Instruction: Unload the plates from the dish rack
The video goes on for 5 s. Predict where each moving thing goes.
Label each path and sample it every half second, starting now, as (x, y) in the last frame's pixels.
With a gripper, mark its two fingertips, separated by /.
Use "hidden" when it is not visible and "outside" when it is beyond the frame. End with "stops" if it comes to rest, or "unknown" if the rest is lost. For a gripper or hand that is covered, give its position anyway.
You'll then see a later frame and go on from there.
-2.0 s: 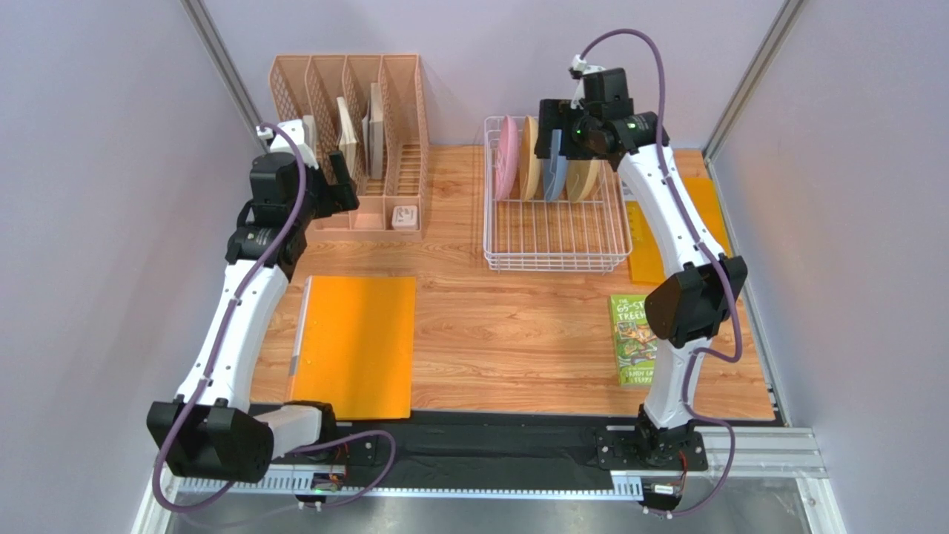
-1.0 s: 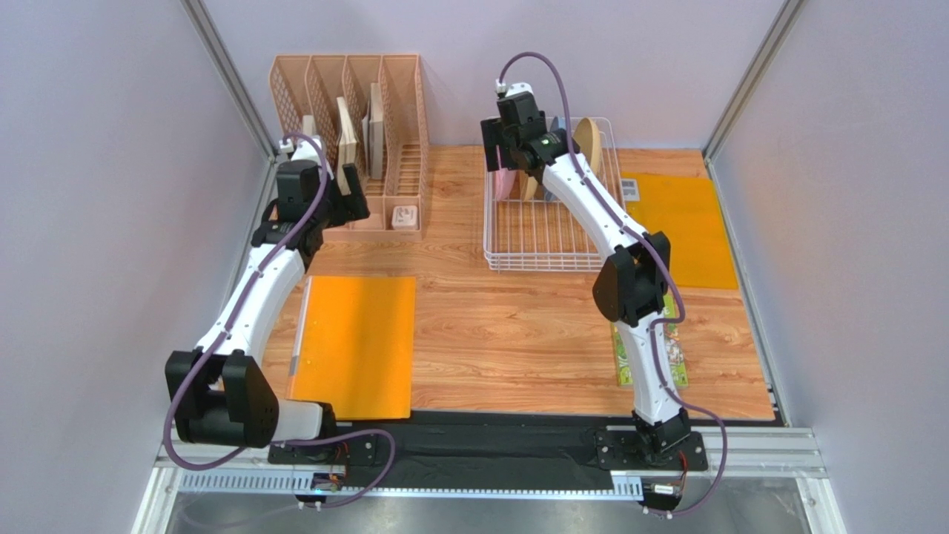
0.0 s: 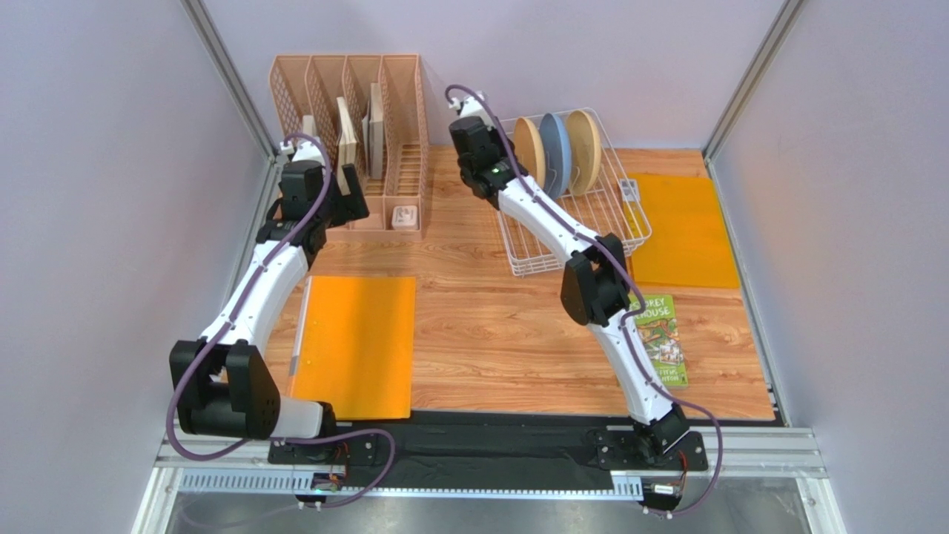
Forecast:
pink plate: hidden (503, 147) (507, 146) (491, 215) (478, 221) (470, 252) (458, 313) stops
robot's left gripper: (320, 210)/(360, 200) (327, 213)/(366, 204) (370, 216)/(403, 209) (417, 223)/(444, 220) (438, 214)/(439, 214) (430, 243)/(430, 243) (419, 306)/(419, 306) (419, 315)/(419, 315) (412, 307)/(430, 304) (400, 284)/(421, 282) (397, 284)/(419, 282)
robot's right gripper: (508, 147)/(512, 145) (516, 143)/(520, 142) (546, 151)/(552, 150) (520, 214)/(524, 214) (510, 212)/(514, 212) (511, 212)/(539, 214) (531, 209)/(561, 212) (534, 189)/(565, 193) (538, 166)/(568, 166) (533, 156)/(552, 152) (546, 150)/(547, 150)

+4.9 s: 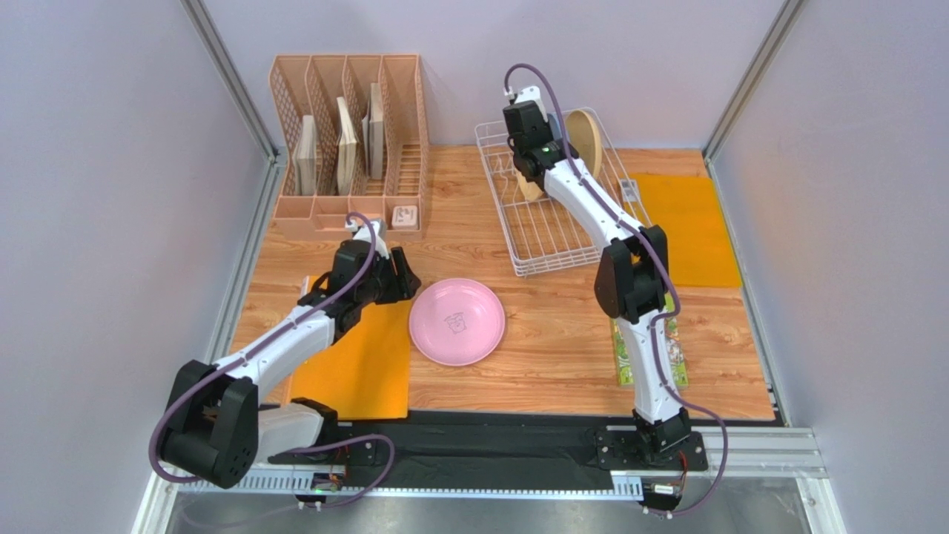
yellow plate: (529, 159) (525, 155) (514, 147) (493, 177) (485, 213) (485, 221) (467, 230) (462, 253) (454, 292) (455, 314) (457, 319)
robot's left gripper: (398, 284)/(419, 281) (397, 283)/(420, 280) (393, 268)/(422, 265) (407, 251)/(435, 251) (411, 243)/(438, 243) (404, 232)/(432, 232) (418, 235)/(427, 235) (420, 243)/(420, 243) (414, 287)/(414, 287) (408, 303)/(418, 301) (403, 300)/(423, 296)
robot's right gripper: (546, 152)/(547, 152) (537, 147)/(538, 147) (550, 127)/(551, 126) (549, 170)/(551, 169) (524, 207)/(525, 207) (528, 218)/(529, 218) (505, 225)/(506, 225) (493, 231)/(520, 231) (539, 173)/(575, 175) (544, 169)/(578, 167) (554, 154)/(568, 151)

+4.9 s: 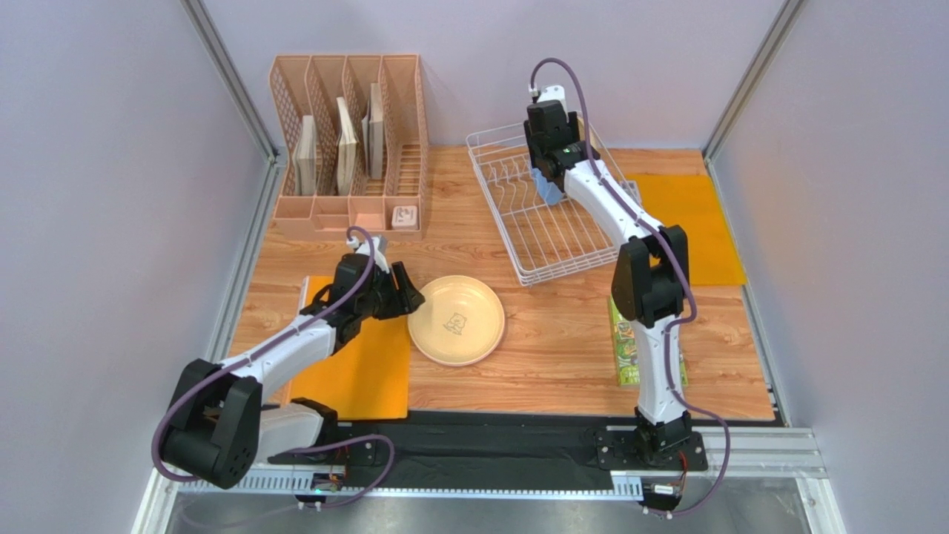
blue plate: (549, 160) hidden (540, 156) (551, 144) (549, 135) (516, 195) (480, 234) (466, 242) (456, 267) (448, 297) (450, 312)
robot's left gripper: (403, 301)/(423, 297) (405, 297)/(425, 293) (404, 291)/(425, 287) (404, 291)/(425, 287) (408, 273)/(430, 270) (418, 244)/(441, 243) (416, 241)/(438, 239) (422, 237)/(422, 237) (414, 253)/(414, 253) (405, 293)/(405, 293) (404, 304)/(406, 303)
robot's right gripper: (549, 154)/(572, 150) (563, 150)/(566, 149) (549, 146)/(551, 145) (561, 136)/(564, 135) (577, 134)/(580, 134) (547, 187)/(551, 187) (508, 227)/(511, 227) (495, 235)/(498, 235) (510, 220)/(537, 226) (553, 179)/(587, 184) (567, 162)/(602, 164)

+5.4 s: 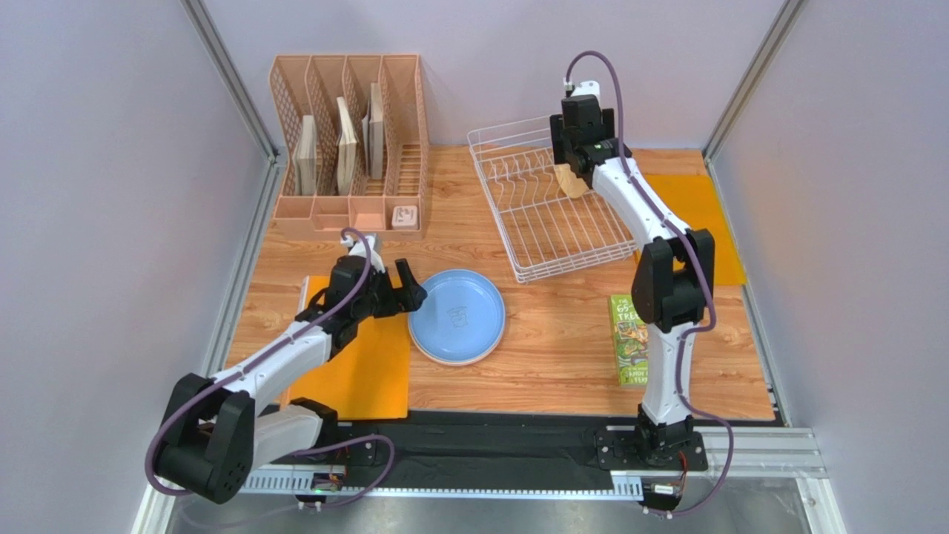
yellow plate: (575, 154) (572, 154) hidden (589, 122) (561, 155) (533, 177) (512, 189) (487, 225) (460, 285) (454, 310) (454, 314)
robot's left gripper: (390, 298)/(424, 292) (405, 224)/(440, 226) (423, 218)/(456, 217) (442, 195)/(473, 195) (456, 177)/(485, 178) (462, 175)/(488, 176) (476, 179)/(476, 179) (449, 212)/(449, 212) (423, 279)/(423, 279) (413, 287)/(420, 287) (394, 284)/(429, 283)
robot's right gripper: (571, 151)/(604, 148) (592, 148)/(595, 147) (587, 143)/(591, 142) (616, 127)/(619, 127) (591, 161)/(595, 161) (551, 191)/(553, 193) (540, 192)/(544, 195) (555, 175)/(579, 188) (566, 173)/(594, 184) (565, 174)/(594, 183) (568, 166)/(599, 174)

